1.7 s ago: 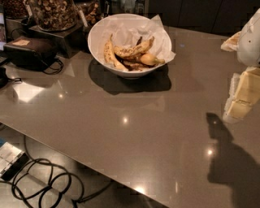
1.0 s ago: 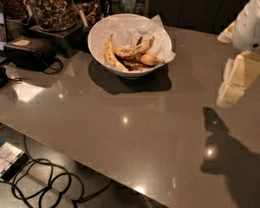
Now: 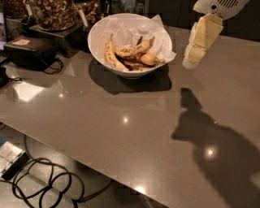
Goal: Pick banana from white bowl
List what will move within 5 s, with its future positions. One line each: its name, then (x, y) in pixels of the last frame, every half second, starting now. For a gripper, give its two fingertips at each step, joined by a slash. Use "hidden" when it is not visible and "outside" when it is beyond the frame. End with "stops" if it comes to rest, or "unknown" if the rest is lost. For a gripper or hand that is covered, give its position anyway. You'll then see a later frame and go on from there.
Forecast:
robot gripper: (188, 66)/(188, 54) (166, 62)/(167, 51) (155, 58)/(156, 49) (148, 56)/(149, 46) (139, 54)/(140, 44) (134, 56)/(135, 44) (128, 57)/(130, 44) (128, 54)/(129, 42) (127, 54)/(128, 41) (126, 55)/(128, 41) (125, 57)/(127, 40)

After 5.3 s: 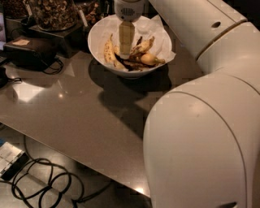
spotted yellow banana: (135, 49) (135, 49) (135, 49) (135, 49) (134, 49) (133, 50) (131, 50) (130, 46) (129, 43) (126, 45) (121, 47)
robot gripper: (124, 58)/(127, 40) (125, 60)/(127, 42) (126, 62)/(128, 45) (127, 65)/(128, 48) (128, 68)/(128, 50) (128, 66)/(128, 52) (128, 63)/(128, 54) (127, 59)/(128, 49) (128, 56)/(129, 47) (125, 57)/(126, 48) (121, 60)/(122, 51)

